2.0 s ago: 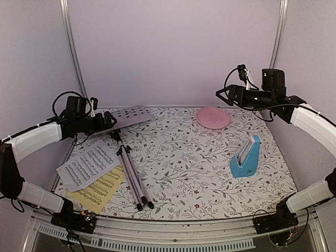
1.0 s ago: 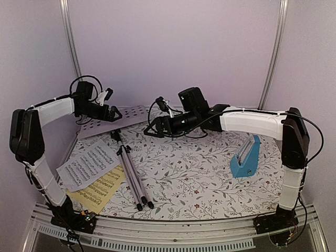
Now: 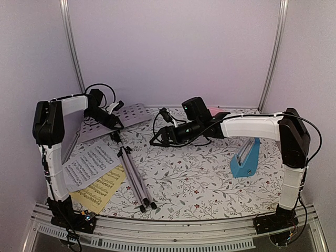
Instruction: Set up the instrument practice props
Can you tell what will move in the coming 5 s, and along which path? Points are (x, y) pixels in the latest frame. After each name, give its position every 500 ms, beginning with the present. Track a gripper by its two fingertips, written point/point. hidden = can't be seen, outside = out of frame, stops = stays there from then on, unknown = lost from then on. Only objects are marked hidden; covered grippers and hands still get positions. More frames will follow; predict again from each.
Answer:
white perforated music stand: (121, 147) (124, 147) (132, 131) (143, 113) (162, 88) (168, 76) (174, 72) (180, 74) (184, 78) (184, 81) (184, 81)
robot's left gripper: (119, 127)/(123, 129) (119, 129)/(119, 129) (127, 113)/(127, 113) (140, 95)/(140, 95) (159, 76)/(159, 76) (170, 69)/(170, 69) (175, 69)/(175, 69) (181, 72)/(181, 72) (184, 78)/(184, 78) (184, 81)/(184, 81) (183, 82)/(183, 82)
robot's right gripper: (151, 143)/(163, 142) (150, 141)/(161, 140) (151, 144)/(162, 144) (168, 132)/(175, 131) (178, 133)/(183, 128) (183, 128)/(186, 125) (179, 128)/(181, 127) (177, 129)/(179, 128) (177, 131)/(180, 129) (184, 128)/(185, 127) (177, 131)/(181, 128)

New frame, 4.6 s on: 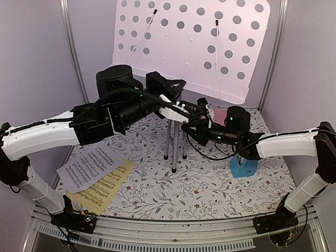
white perforated music stand: (184, 81) (184, 81) (170, 79) (161, 78) (164, 80) (166, 80) (167, 81) stops
robot's left gripper: (183, 82)/(183, 82) (183, 81)/(183, 81) (171, 75)/(171, 75) (162, 70)/(162, 70) (164, 72)/(164, 72) (166, 73)/(166, 73) (168, 74)/(168, 74) (171, 75)/(171, 75) (158, 64)/(163, 80) (124, 108)/(135, 122) (138, 129)/(146, 139)
robot's right gripper: (182, 127)/(183, 126) (175, 133)/(182, 128) (169, 132)/(180, 125) (165, 129)/(175, 121) (167, 134)/(174, 127) (161, 137)/(167, 133) (161, 135)/(163, 134) stops

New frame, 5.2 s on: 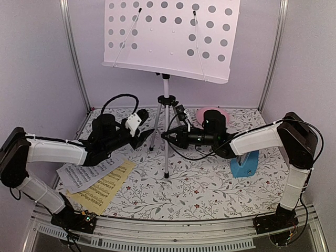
white perforated music stand: (169, 80) (169, 80) (175, 80) (169, 80) (165, 81) (158, 81) (154, 81) stops
robot's left gripper: (145, 120)/(153, 130) (156, 117)/(161, 124) (156, 116)/(159, 119) (156, 116)/(158, 118) (149, 115)/(151, 118) (144, 115)/(146, 118) (142, 115)/(145, 119) (127, 101)/(137, 111) (129, 123)/(138, 131) (131, 125)/(137, 134) (139, 124)/(142, 132)
robot's right gripper: (162, 136)/(163, 135) (162, 136)/(163, 135) (165, 136)/(166, 135) (165, 136)/(166, 135) (156, 138)/(157, 137) (151, 143)/(156, 140) (170, 146)/(178, 139) (176, 145)/(185, 134) (175, 138)/(183, 127) (171, 135)/(177, 125) (172, 137)/(176, 129)

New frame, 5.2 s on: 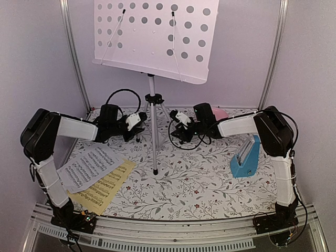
white perforated music stand: (154, 79) (154, 78) (158, 76) (160, 75) (162, 73) (163, 71) (165, 71) (171, 72) stops
robot's left gripper: (141, 125)/(143, 130) (141, 125)/(143, 127) (142, 122)/(143, 124) (147, 118)/(148, 120) (148, 116)/(149, 118) (148, 116)/(149, 118) (149, 116)/(151, 118) (152, 116)/(154, 119) (145, 113)/(152, 122) (144, 119)/(153, 127) (149, 136)/(155, 145)
robot's right gripper: (172, 134)/(175, 128) (175, 132)/(176, 130) (181, 129)/(183, 127) (190, 126)/(191, 124) (192, 124)/(194, 122) (191, 123)/(192, 121) (193, 126)/(196, 121) (196, 136)/(203, 126) (195, 131)/(204, 119) (190, 125)/(199, 114) (183, 115)/(192, 104)

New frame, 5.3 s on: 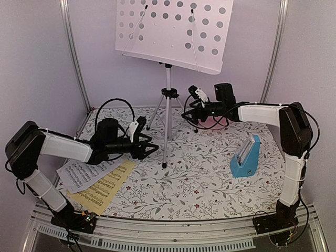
white perforated music stand: (171, 72) (171, 72) (171, 72) (171, 72) (171, 73) (170, 74) (169, 75) (169, 76) (170, 76) (171, 77) (176, 78)
robot's left gripper: (152, 140)/(158, 148) (152, 142)/(158, 151) (156, 144)/(161, 152) (165, 144)/(170, 150) (169, 150)/(170, 151) (163, 153)/(164, 154) (161, 153)/(163, 155) (139, 115)/(155, 125) (145, 110)/(156, 124) (155, 110)/(160, 118) (157, 113)/(159, 116)
robot's right gripper: (182, 116)/(190, 106) (181, 113)/(189, 103) (179, 108)/(185, 98) (176, 111)/(181, 103) (177, 112)/(179, 109) (175, 115)/(177, 112) (177, 117)/(178, 114) (177, 117)/(178, 114) (178, 117)/(178, 114) (179, 117)/(179, 115) (183, 119)/(183, 117)

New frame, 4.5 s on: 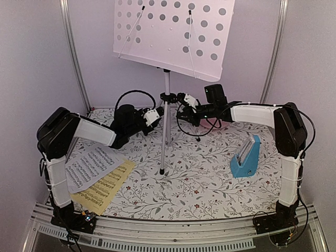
white perforated music stand: (171, 77) (176, 78) (177, 76) (178, 74) (179, 72) (178, 72) (176, 73) (175, 73) (175, 73) (176, 74) (185, 76)
robot's left gripper: (155, 110)/(160, 118) (157, 113)/(159, 116) (160, 111)/(162, 114) (160, 109)/(161, 112) (159, 107)/(160, 110) (159, 108)/(160, 111) (155, 108)/(160, 118) (147, 106)/(159, 117) (149, 146)/(158, 154) (162, 163)/(170, 171) (190, 174)/(196, 184)
robot's right gripper: (179, 117)/(179, 115) (183, 119)/(183, 117) (187, 118)/(188, 116) (189, 116)/(190, 114) (190, 113)/(191, 111) (191, 115)/(192, 113) (189, 123)/(194, 114) (190, 123)/(201, 109) (196, 134)/(207, 125) (201, 133)/(212, 125) (207, 135)/(218, 127)

